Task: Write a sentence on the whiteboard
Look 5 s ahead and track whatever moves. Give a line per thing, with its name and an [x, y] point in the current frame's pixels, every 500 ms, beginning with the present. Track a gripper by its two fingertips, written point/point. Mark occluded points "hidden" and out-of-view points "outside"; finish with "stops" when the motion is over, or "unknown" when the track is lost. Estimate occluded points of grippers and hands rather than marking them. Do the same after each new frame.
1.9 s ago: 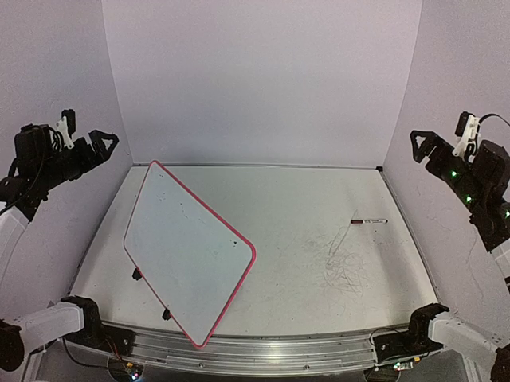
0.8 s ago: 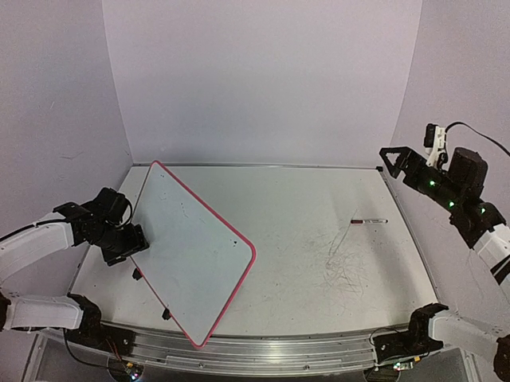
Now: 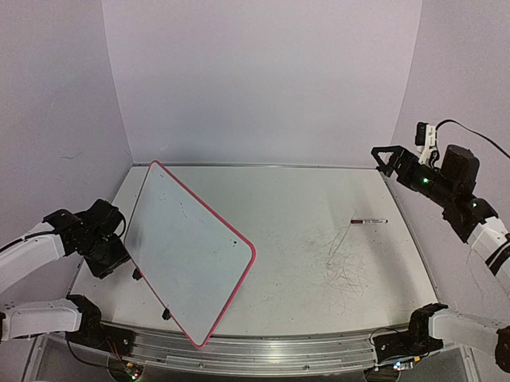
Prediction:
pink-framed whiteboard: [185, 249] [185, 249] [184, 249] [183, 249] [184, 249] [201, 236] [206, 230] [210, 225] stops
robot's left gripper: [111, 269]/[126, 259] [131, 290]/[141, 285] [154, 305]/[161, 302] [159, 310]/[167, 307] [162, 309]/[168, 307] [177, 294]/[189, 289] [207, 276]/[218, 272] [202, 275]/[215, 270] [158, 281]/[181, 277] [154, 273]/[178, 273] [165, 272]/[177, 273]
robot's right gripper: [373, 150]/[391, 161] [355, 159]/[372, 170] [331, 175]/[350, 184] [331, 175]/[349, 184] [330, 175]/[349, 185] [325, 181]/[344, 190] [329, 182]/[351, 191] [313, 182]/[337, 185] [301, 188]/[327, 189] stops

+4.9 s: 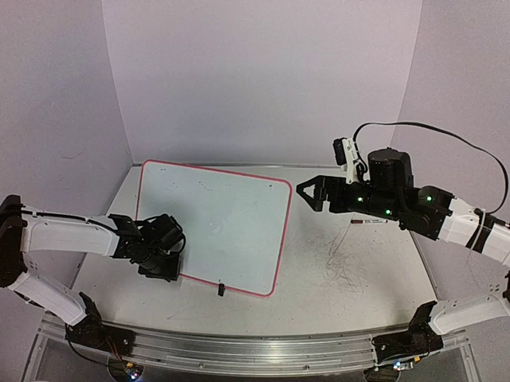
pink-framed whiteboard: [211, 225] [212, 223] [215, 220] [237, 214] [243, 215] [242, 215] [242, 215] [243, 215] [273, 213] [288, 214] [288, 216]
robot's left gripper: [165, 272]/[178, 273] [175, 277]/[179, 277] [187, 278]/[191, 278] [216, 277]/[220, 276] [228, 275]/[238, 273] [223, 262]/[246, 261] [208, 239]/[234, 238] [205, 235]/[232, 235] [214, 240]/[241, 242] [220, 241]/[247, 242] [222, 252]/[245, 254]
robot's right gripper: [298, 189]/[324, 189] [301, 187]/[329, 187] [313, 191]/[344, 187] [273, 246]/[303, 238] [266, 267]/[292, 262] [279, 268]/[292, 264] [282, 269]/[288, 267] [285, 266]/[287, 265] [311, 267]/[314, 267] [322, 265]/[325, 265] [332, 264]/[332, 264]

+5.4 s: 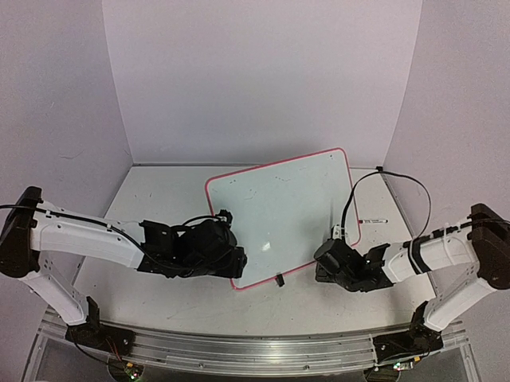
white marker pen: [370, 221] [370, 221] hidden [370, 221] [370, 221] [370, 221] [372, 222] [377, 217] [364, 185] [368, 157] [349, 174]
red marker cap: [357, 221] hidden hidden hidden hidden hidden [362, 226] [366, 223] [360, 198] [367, 178] [348, 199]
robot's left gripper: [222, 258]/[245, 260] [213, 254]/[237, 258] [210, 238]/[238, 243] [206, 219]/[234, 222] [200, 211]/[228, 215] [194, 207]/[223, 212] [190, 205]/[218, 210] [193, 211]/[221, 216] [196, 215]/[224, 216] [188, 178]/[213, 171] [238, 201]/[254, 197]
robot's right gripper: [321, 264]/[329, 264] [311, 227]/[334, 229] [350, 159]/[377, 165] [377, 183]/[398, 200] [376, 199]/[391, 218] [377, 213]/[387, 228] [380, 218]/[383, 224] [382, 220]/[383, 221] [388, 154]/[390, 155] [381, 133]/[383, 133] [352, 149]/[353, 149]

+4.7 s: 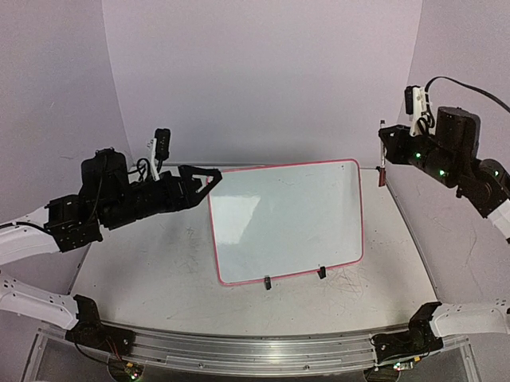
white marker pen: [382, 153] [323, 189] [305, 182] [295, 179] [292, 181] [285, 192] [290, 192] [358, 135] [351, 147] [350, 154] [344, 160]
red marker cap: [382, 177] [322, 215] [301, 210] [289, 208] [285, 211] [275, 221] [263, 232] [240, 249] hidden hidden hidden
robot's left gripper: [200, 182]/[220, 175] [263, 214]/[277, 214] [280, 206]/[292, 207] [291, 212]/[297, 213] [290, 214]/[292, 215] [273, 228]/[274, 230] [271, 233]/[272, 235] [240, 252]/[242, 254] [165, 230]/[168, 229] [167, 256]/[170, 256] [167, 262]/[171, 261]
robot's right gripper: [380, 132]/[382, 133] [325, 168]/[325, 168] [301, 160]/[302, 160] [299, 158]/[300, 158] [290, 165]/[294, 169] [286, 185]/[301, 180] [271, 198]/[271, 198] [353, 125]/[353, 125] [344, 140]/[344, 140] [344, 150]/[344, 150] [340, 153]/[341, 154]

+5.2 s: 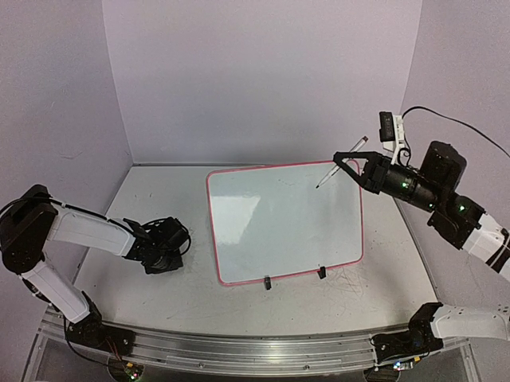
white marker pen: [342, 162] [336, 167] [300, 188] [285, 192] [281, 193] [277, 195] [275, 207] [275, 239] [279, 246] stops
robot's left gripper: [165, 262]/[172, 261] [158, 244]/[175, 239] [195, 203]/[207, 194] [255, 225]/[266, 225] [258, 214]/[265, 215] [261, 216]/[263, 216] [255, 219]/[255, 220] [252, 253]/[253, 254] [255, 258]/[256, 260] stops
robot's right gripper: [336, 157]/[336, 157] [330, 162]/[331, 162] [293, 184]/[293, 184] [277, 187]/[277, 188] [271, 191]/[271, 191] [268, 192]/[268, 193] [263, 198]/[270, 202] [282, 220]/[284, 216] [271, 251]/[270, 247] [269, 255]/[269, 253] [267, 252]/[266, 251]

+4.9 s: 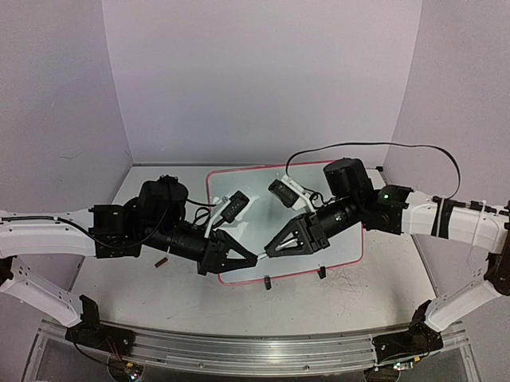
white marker pen: [280, 248] [280, 247] [282, 233] [296, 218] [266, 212] [250, 214] [239, 221] [239, 219] stops
robot's left gripper: [255, 260]/[255, 262] [254, 260]/[255, 261] [229, 228]/[244, 239] [183, 209]/[205, 207] [180, 187]/[202, 184] [204, 195]/[213, 193] [210, 198]/[215, 197] [211, 202]/[215, 201] stops
robot's right gripper: [268, 254]/[267, 252] [267, 252]/[266, 251] [273, 233]/[273, 233] [293, 216]/[294, 215] [267, 205]/[269, 205] [239, 213]/[241, 212] [227, 222]/[229, 220] [227, 217]/[229, 216] stops

